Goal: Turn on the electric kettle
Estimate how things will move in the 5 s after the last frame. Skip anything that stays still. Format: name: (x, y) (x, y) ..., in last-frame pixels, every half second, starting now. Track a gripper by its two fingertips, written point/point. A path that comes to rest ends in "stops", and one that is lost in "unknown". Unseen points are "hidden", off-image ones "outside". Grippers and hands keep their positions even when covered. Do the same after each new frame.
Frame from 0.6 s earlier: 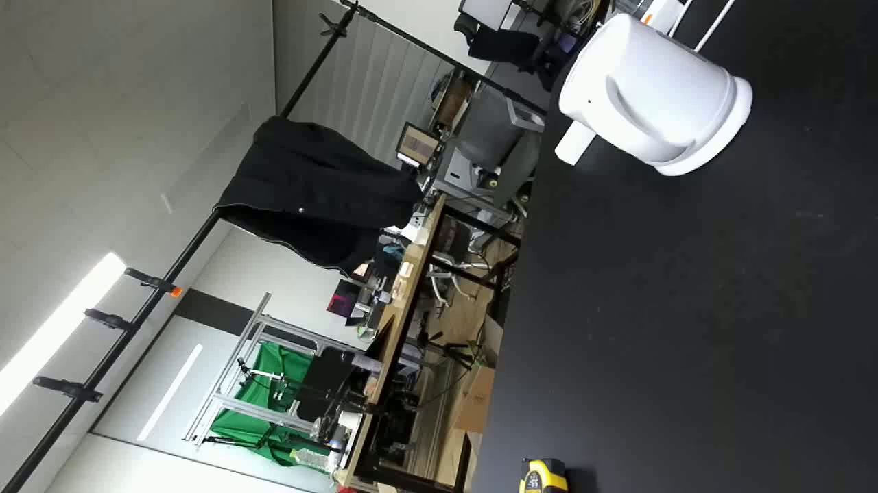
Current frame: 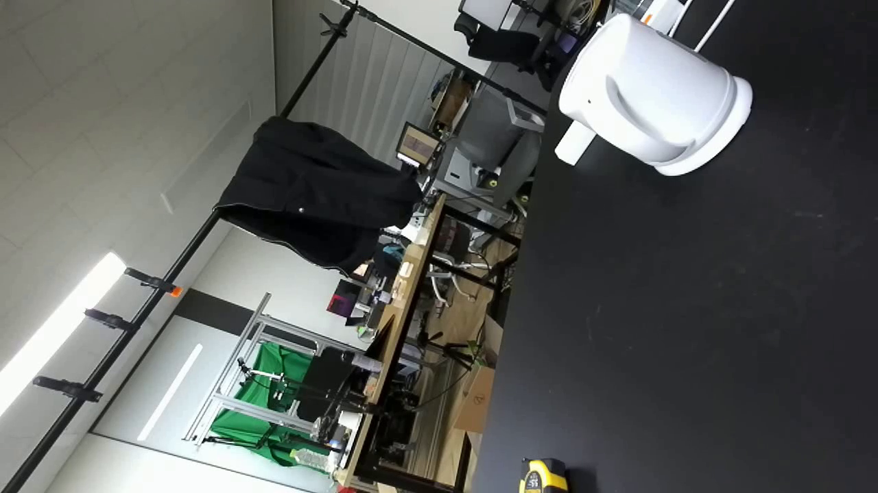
black robot gripper: outside outside outside outside outside outside (532, 45)/(535, 40) (556, 67)/(559, 62) (571, 83)/(574, 76) (583, 93)/(586, 86) (587, 97)/(590, 90)

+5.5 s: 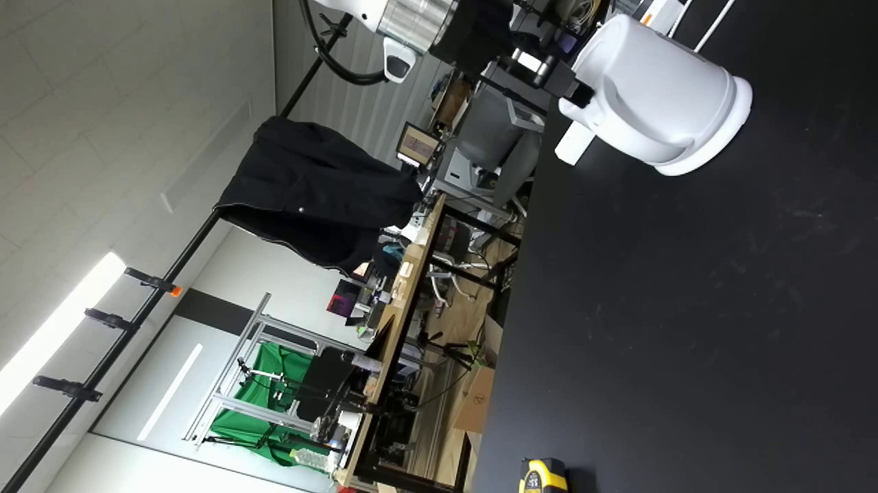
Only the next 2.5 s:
black robot gripper: (589, 100)/(591, 93) (589, 97)/(591, 91) (557, 112)/(559, 107) (537, 109)/(540, 104) (531, 91)/(534, 85) (525, 72)/(527, 66)

